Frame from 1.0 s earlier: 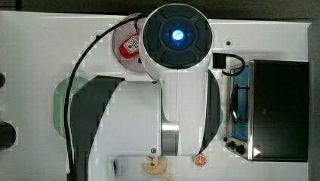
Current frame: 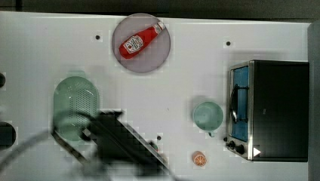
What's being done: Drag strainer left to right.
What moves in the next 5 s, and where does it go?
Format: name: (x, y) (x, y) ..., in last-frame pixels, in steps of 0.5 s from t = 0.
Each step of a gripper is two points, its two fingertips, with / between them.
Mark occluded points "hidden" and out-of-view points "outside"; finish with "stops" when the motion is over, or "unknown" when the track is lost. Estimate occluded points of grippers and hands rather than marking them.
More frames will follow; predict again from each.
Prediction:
green oval strainer: (77, 108) (77, 108) (77, 108) (77, 108) (77, 108) (85, 108) (103, 109) (123, 109) (145, 107) (162, 110) (170, 111)
gripper: (146, 151)/(115, 121) (86, 128)/(64, 109) (65, 122)/(52, 100) (74, 119)/(69, 98) (87, 121)/(86, 101) (98, 114)/(99, 94) (112, 116)/(113, 96) (137, 119)/(139, 100) (157, 117)/(159, 98) (172, 120)/(173, 100) (182, 122)/(184, 102)

